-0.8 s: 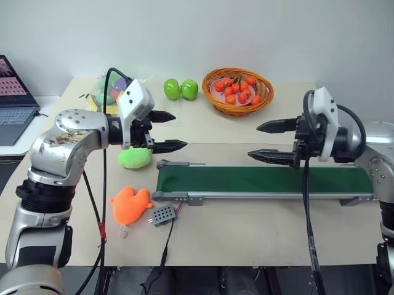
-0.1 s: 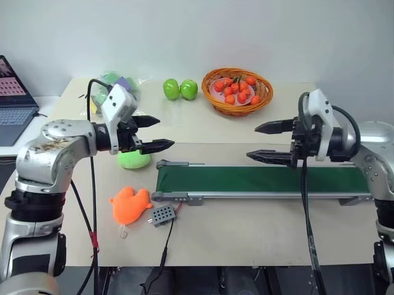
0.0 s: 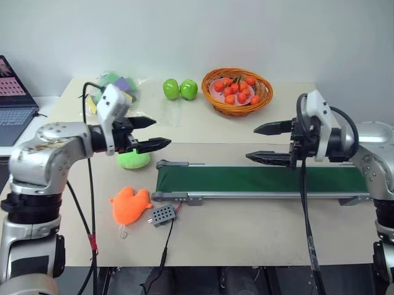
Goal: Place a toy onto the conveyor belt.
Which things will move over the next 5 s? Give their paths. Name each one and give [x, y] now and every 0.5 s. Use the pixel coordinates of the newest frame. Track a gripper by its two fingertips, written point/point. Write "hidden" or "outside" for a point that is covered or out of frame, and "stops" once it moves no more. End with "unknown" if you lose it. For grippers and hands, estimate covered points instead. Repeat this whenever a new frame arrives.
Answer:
orange plush toy: [130, 205] [130, 205] [130, 205] [132, 205] [135, 204] [139, 203] [122, 210] [132, 186] [156, 147] [161, 155] [163, 153]
left gripper: [156, 122]/[172, 141] [103, 163]/[102, 159] [88, 200]/[83, 185] [108, 214]/[109, 200] [126, 213]/[128, 202] [133, 210]/[135, 203] [114, 216]/[116, 211] [124, 191]/[126, 187] [150, 153]/[151, 152] [154, 156]/[153, 158] [157, 153]/[155, 157]
right gripper: [253, 131]/[245, 155] [246, 137]/[241, 160] [241, 142]/[239, 167] [238, 148]/[239, 176] [237, 149]/[239, 178] [239, 147]/[239, 176] [239, 144]/[239, 171] [233, 119]/[236, 150] [239, 118]/[239, 147] [245, 114]/[242, 142] [248, 112]/[244, 141]

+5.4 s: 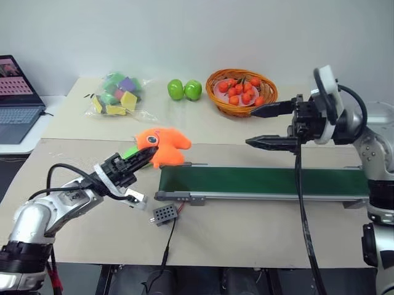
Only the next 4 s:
orange plush toy: [163, 146] [174, 160] [180, 169] [191, 168] [219, 170] [252, 173] [287, 174] [322, 175] [356, 174]
left gripper: [158, 147]/[156, 152] [169, 160]/[168, 166] [176, 167]/[173, 174] [168, 147]/[172, 168] [166, 144]/[173, 168] [166, 148]/[174, 171] [168, 148]/[175, 171] [166, 141]/[174, 163] [166, 132]/[175, 153]
right gripper: [250, 113]/[245, 141] [251, 117]/[247, 145] [255, 117]/[249, 145] [257, 117]/[250, 144] [260, 122]/[254, 149] [264, 128]/[258, 155] stops

